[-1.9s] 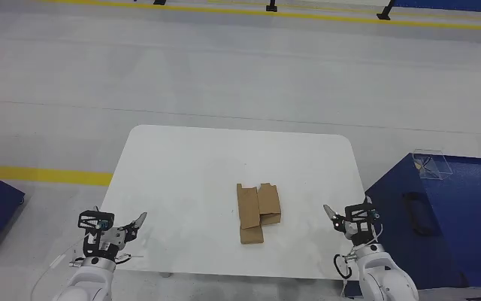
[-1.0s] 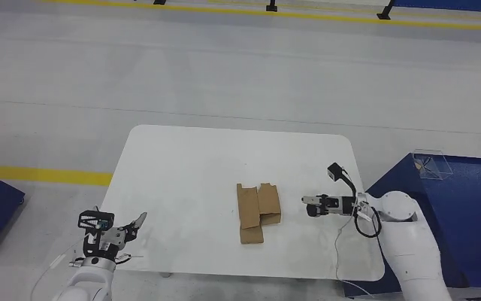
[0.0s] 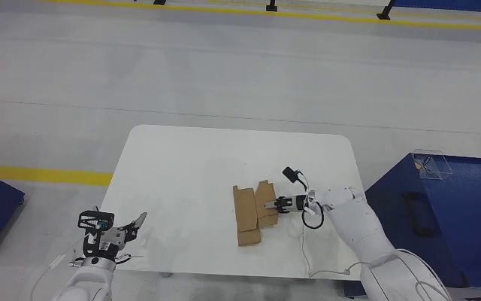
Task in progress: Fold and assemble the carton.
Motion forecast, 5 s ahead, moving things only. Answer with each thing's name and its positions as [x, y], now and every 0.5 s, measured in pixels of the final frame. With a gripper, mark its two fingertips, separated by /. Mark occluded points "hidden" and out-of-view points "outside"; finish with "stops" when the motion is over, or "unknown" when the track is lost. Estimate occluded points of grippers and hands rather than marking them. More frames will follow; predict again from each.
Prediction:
brown cardboard carton: [254, 211] [255, 169] [256, 175] [261, 174] [266, 173] [285, 176] [339, 177] [322, 114] [316, 112] [343, 134] [314, 152]
robot's right gripper: [264, 206]/[264, 206] [264, 170]/[264, 170] [272, 180]/[271, 180] [286, 176]/[286, 176] [286, 176]/[286, 176] [297, 178]/[296, 178] [367, 155]/[366, 155] [299, 135]/[299, 135] [315, 120]/[315, 121] [372, 139]/[371, 139] [324, 171]/[323, 171]

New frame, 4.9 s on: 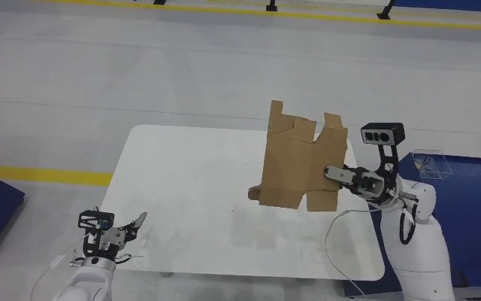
brown cardboard carton: [303, 160] [358, 121] [393, 105] [364, 123] [333, 145] [362, 123] [360, 123] [308, 166] [371, 131] [433, 90] [356, 118]
robot's right gripper: [323, 171]/[323, 171] [351, 159]/[351, 158] [420, 125]/[420, 124] [387, 126]/[389, 125] [346, 170]/[347, 170] [403, 147]/[404, 146] [363, 140]/[363, 139] [330, 181]/[329, 180] [370, 165]/[369, 164] [441, 103]/[441, 103] [315, 159]/[316, 159]

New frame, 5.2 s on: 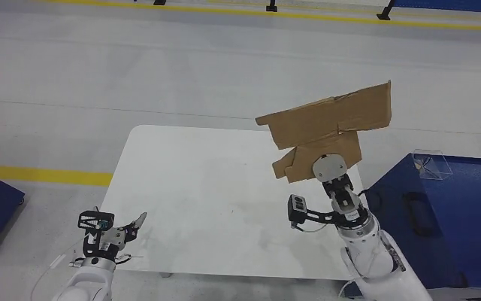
brown cardboard carton: [325, 129] [337, 141] [331, 160] [302, 176] [263, 203] [235, 235] [224, 246] [221, 238] [217, 212] [217, 197] [229, 207]
robot's left gripper: [98, 209]/[147, 214] [98, 209]/[147, 214] [98, 209]/[147, 214] [100, 208]/[148, 214] [166, 225]/[179, 213] [198, 245]/[205, 243] [211, 244]/[214, 244] [212, 243]/[212, 243] [202, 212]/[201, 212] [205, 202]/[204, 202] [216, 212]/[216, 212]
robot's right gripper: [322, 154]/[322, 155] [411, 125]/[409, 125] [345, 182]/[344, 182] [336, 182]/[335, 182] [264, 216]/[263, 216] [242, 237]/[242, 237] [239, 243]/[239, 243] [248, 243]/[236, 242] [280, 219]/[257, 202] [262, 252]/[244, 221] [252, 247]/[238, 221]

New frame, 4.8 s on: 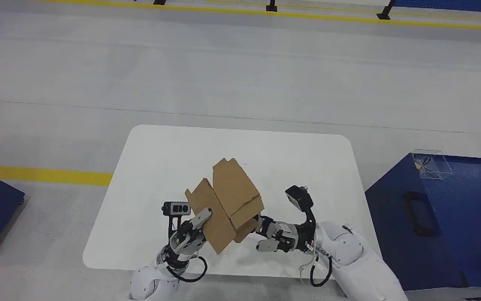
brown cardboard carton: [227, 205] [232, 209] [232, 194] [257, 194] [272, 198] [250, 217] [237, 240] [239, 248] [247, 240] [248, 227] [249, 229]
robot's left gripper: [212, 208]/[211, 208] [217, 213]/[217, 213] [211, 204]/[186, 204] [188, 198]/[136, 200] [188, 198]/[136, 200] [193, 199]/[154, 199] [214, 207]/[194, 203] [236, 223]/[233, 213] [237, 221]/[231, 214] [204, 211]/[224, 221] [198, 226]/[227, 239]
robot's right gripper: [260, 249]/[242, 219] [239, 237]/[235, 229] [253, 221]/[253, 220] [286, 203]/[286, 203] [286, 203]/[285, 203] [263, 228]/[263, 227] [253, 254]/[253, 254] [256, 256]/[256, 256] [257, 254]/[257, 254] [269, 237]/[269, 237] [268, 238]/[268, 238]

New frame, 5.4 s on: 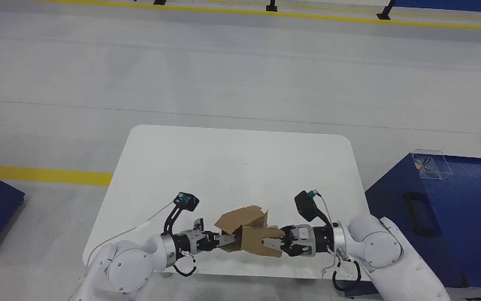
brown cardboard carton: [250, 231] [243, 235] [238, 240] [233, 238] [232, 227] [234, 211] [233, 202] [235, 202] [237, 202] [239, 204] [241, 210]
robot's left gripper: [206, 226]/[236, 237] [212, 225]/[241, 236] [231, 231]/[233, 232] [226, 222]/[227, 222] [235, 230]/[235, 230] [243, 236]/[243, 236] [246, 221]/[246, 220] [248, 221]/[248, 220] stops
robot's right gripper: [261, 242]/[261, 241] [257, 245]/[257, 245] [259, 248]/[259, 248] [274, 235]/[280, 209] [295, 191]/[307, 180] [293, 189]/[309, 180] [266, 209]/[288, 197] [254, 216]/[275, 203] [255, 217]/[276, 203] [265, 215]/[284, 200] [263, 218]/[284, 201]

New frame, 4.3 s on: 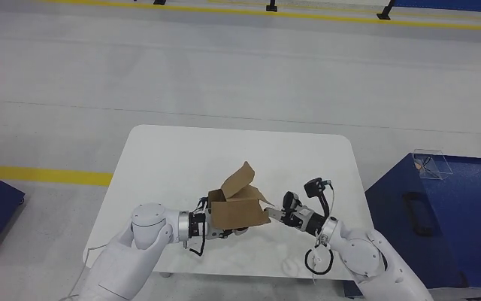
brown cardboard carton: [238, 202] [241, 207] [243, 213] [245, 217] [247, 217] [249, 218] [246, 218] [245, 218] stops
robot's left gripper: [250, 221]/[250, 220] [249, 218]/[249, 218] [253, 225]/[253, 224] [258, 237]/[258, 237] [257, 232]/[257, 232] [257, 232]/[258, 231] [259, 235]/[260, 235] [259, 235]/[259, 235] [256, 232]/[256, 232] [257, 235]/[257, 234] [258, 242]/[258, 242]
robot's right gripper: [265, 211]/[285, 197] [260, 223]/[280, 204] [266, 212]/[290, 198] [259, 212]/[285, 198] [278, 198]/[300, 188] [268, 214]/[290, 197] [261, 215]/[284, 199] [267, 214]/[290, 199] [265, 223]/[287, 204] [265, 222]/[288, 202] [263, 217]/[283, 196]

